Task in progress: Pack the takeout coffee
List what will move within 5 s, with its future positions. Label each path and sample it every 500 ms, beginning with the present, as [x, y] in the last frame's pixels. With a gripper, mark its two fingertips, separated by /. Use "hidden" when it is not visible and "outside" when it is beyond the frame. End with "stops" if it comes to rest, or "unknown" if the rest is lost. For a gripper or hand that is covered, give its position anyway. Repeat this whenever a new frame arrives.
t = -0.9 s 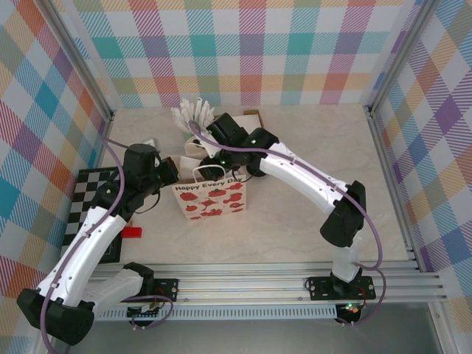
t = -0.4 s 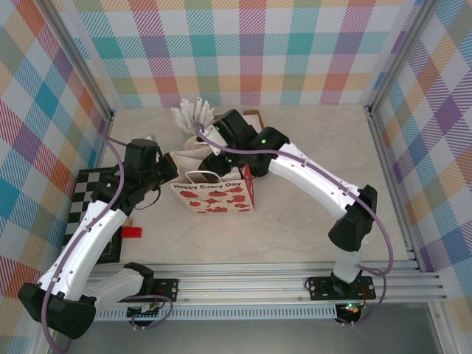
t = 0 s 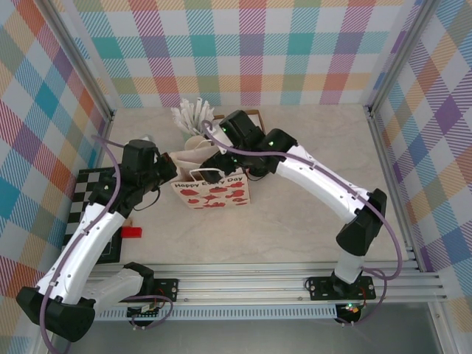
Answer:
printed paper gift bag: [211, 178] [212, 180] [212, 182] [211, 185] [209, 188] [207, 186] [208, 187] [209, 188] [209, 187] [226, 179] [244, 172]
robot's left gripper: [170, 164]/[170, 164] [174, 165]/[174, 165] [174, 164]/[174, 164] [173, 167]/[173, 167] [171, 166]/[171, 166] [169, 165]/[169, 165] [170, 166]/[170, 166] [171, 167]/[171, 167] [172, 167]/[172, 167] [179, 167]/[179, 167] [203, 151]/[203, 151]
robot's right gripper: [205, 170]/[226, 153] [208, 155]/[233, 142] [213, 142]/[239, 128] [216, 158]/[231, 140] [217, 164]/[234, 144] [218, 161]/[226, 153] [206, 167]/[210, 163] [202, 172]/[202, 172] [209, 177]/[209, 177] [212, 176]/[227, 164] [242, 158]/[263, 148]

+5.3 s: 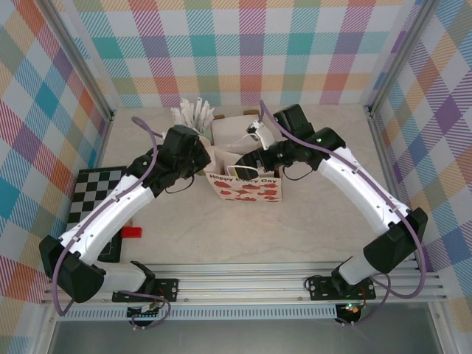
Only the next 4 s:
printed paper gift bag: [243, 174] [238, 181] [236, 182] [234, 183] [232, 184] stops
robot's left gripper: [204, 155]/[204, 155] [199, 160]/[199, 160] [199, 161]/[199, 161] [194, 161]/[194, 161] [191, 162]/[191, 162] [164, 163]/[187, 150] [109, 176]/[139, 162] [122, 199]/[146, 187] [147, 179]/[171, 175]
robot's right gripper: [236, 170]/[253, 161] [232, 167]/[253, 161] [231, 153]/[256, 149] [235, 141]/[260, 137] [256, 136]/[284, 131] [283, 140]/[312, 141] [331, 170]/[360, 179] [313, 183]/[338, 186] [305, 178]/[328, 176]

